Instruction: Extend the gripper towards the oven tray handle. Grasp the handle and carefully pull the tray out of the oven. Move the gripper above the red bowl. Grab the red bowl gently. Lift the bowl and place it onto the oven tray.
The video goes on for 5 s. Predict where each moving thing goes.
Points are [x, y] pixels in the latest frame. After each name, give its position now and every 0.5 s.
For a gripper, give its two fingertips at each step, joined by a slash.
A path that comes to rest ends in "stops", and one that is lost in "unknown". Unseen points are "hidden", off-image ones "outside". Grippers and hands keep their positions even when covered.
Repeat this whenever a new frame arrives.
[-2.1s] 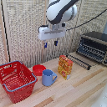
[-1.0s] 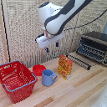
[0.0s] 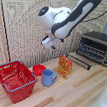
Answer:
gripper: [62, 42]/[55, 48] [67, 37]/[60, 44] [74, 36]/[67, 43] [80, 39]/[75, 46] [84, 43]/[79, 49] [89, 44]/[83, 50] [92, 45]/[86, 51] [95, 46]/[89, 51] [95, 46]/[88, 51] [93, 49]/[87, 54] [94, 49]/[87, 54]

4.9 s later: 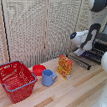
dark oven tray: [96, 48] [96, 48] [96, 48] [96, 48] [95, 49] [93, 49] [92, 50] stops
gripper: [94, 49]/[87, 54] [93, 49]/[88, 53] [92, 50]/[92, 50] [92, 49]/[92, 50] [88, 51]/[87, 51] [84, 52]/[84, 53] [84, 52]/[84, 53] [83, 50]/[80, 54] [81, 44]/[76, 50] [78, 44]/[71, 49] [74, 44]/[66, 48]

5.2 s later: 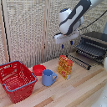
red bowl: [39, 70] [39, 70] [39, 70] [39, 70] [39, 70] [39, 70] [39, 70] [39, 70] [40, 70] [40, 69] [41, 63]
orange and yellow food box: [65, 67] [65, 67] [65, 67] [65, 67] [65, 67] [65, 67] [66, 67] [68, 68] [69, 69] stops
gripper: [72, 44]/[64, 47] [67, 44]/[58, 46] [58, 43]/[49, 43] [50, 46]/[41, 45] [48, 53]/[38, 52] [49, 57]/[39, 56] [51, 62]/[42, 61] [52, 67]/[43, 66] [52, 71]/[43, 70] [49, 71]/[46, 71] [47, 69]/[46, 69]

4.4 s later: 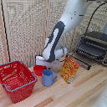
red bowl: [40, 70] [41, 64] [42, 58] [42, 52] [50, 45] [58, 37] [70, 38] [81, 40] [88, 42] [87, 44] [87, 44]
orange and yellow food box: [70, 70] [69, 70] [68, 70] stops
gripper: [50, 71]/[45, 71] [47, 70]/[47, 70] [47, 65]/[47, 65] [49, 54]/[49, 53] [55, 43]/[55, 43] [64, 40]/[64, 40] [75, 40]/[75, 40] [88, 42]/[88, 42] [96, 44]/[96, 44] [95, 46]/[94, 45] [94, 45]/[94, 45]

